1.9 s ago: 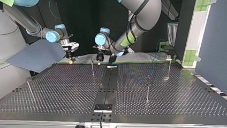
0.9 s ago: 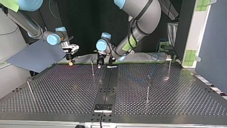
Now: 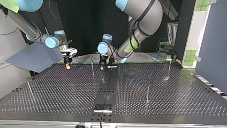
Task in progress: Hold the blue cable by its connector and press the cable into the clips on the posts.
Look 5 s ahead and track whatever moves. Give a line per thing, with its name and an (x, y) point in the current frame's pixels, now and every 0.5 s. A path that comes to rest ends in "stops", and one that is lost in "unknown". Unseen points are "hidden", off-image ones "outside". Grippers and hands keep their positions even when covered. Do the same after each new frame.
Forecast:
robot's left gripper: (102, 69) (107, 66) (104, 66) (95, 58) (92, 55) (92, 55) (93, 56) (93, 56) (94, 56) (92, 54) (89, 54)

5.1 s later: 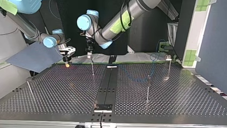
blue cable: (126, 71) (126, 71) (126, 71) (125, 71) (125, 70) (124, 70) (123, 70) (121, 70) stops
robot's left gripper: (90, 56) (98, 66) (101, 66) (105, 59) (110, 53) (116, 46) (122, 38) (126, 32) stops
robot's right gripper: (69, 64) (70, 64) (70, 64) (70, 64) (69, 63) (66, 64) (61, 69) (57, 70) stops

